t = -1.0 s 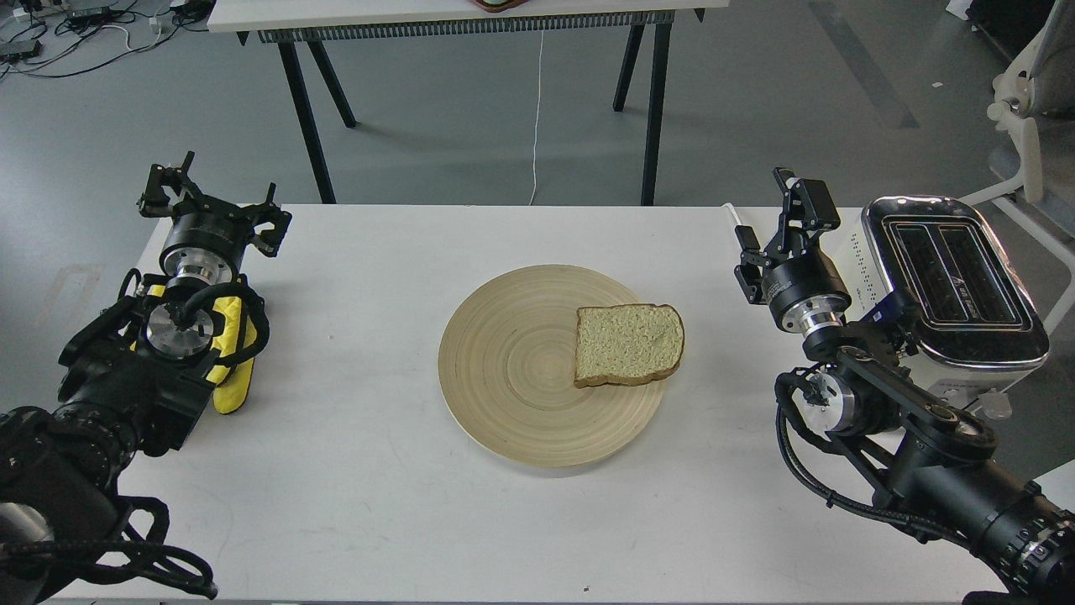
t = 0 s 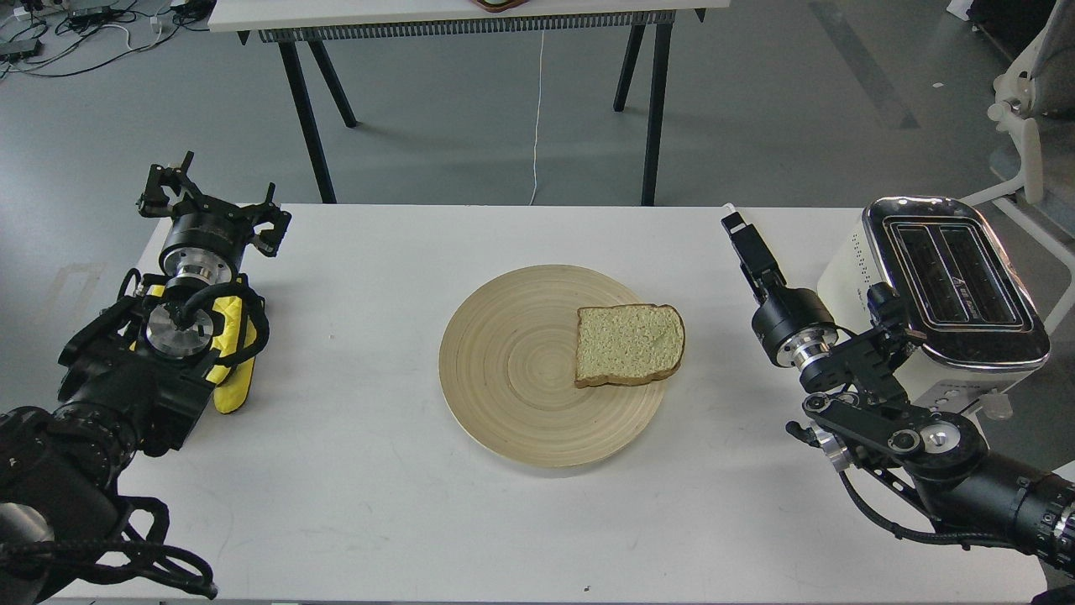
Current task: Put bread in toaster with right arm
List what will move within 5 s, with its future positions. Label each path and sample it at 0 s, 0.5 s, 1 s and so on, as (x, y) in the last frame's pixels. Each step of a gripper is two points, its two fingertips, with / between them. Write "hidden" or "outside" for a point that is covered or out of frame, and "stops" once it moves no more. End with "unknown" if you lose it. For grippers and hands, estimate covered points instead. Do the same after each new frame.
slice of bread: (628, 344) (628, 344) (628, 344) (639, 310) (804, 156) (1044, 102) (1006, 219) (982, 254) (964, 257) (936, 262) (936, 262)
robot's right gripper: (728, 218)/(745, 258) (689, 298)/(715, 331) (665, 319)/(677, 334) (673, 319)/(673, 319) (808, 144)/(808, 144) outside outside (1047, 225)/(1050, 228) (1005, 218)/(1027, 237) (993, 134)/(1017, 176) (788, 110)/(760, 170)

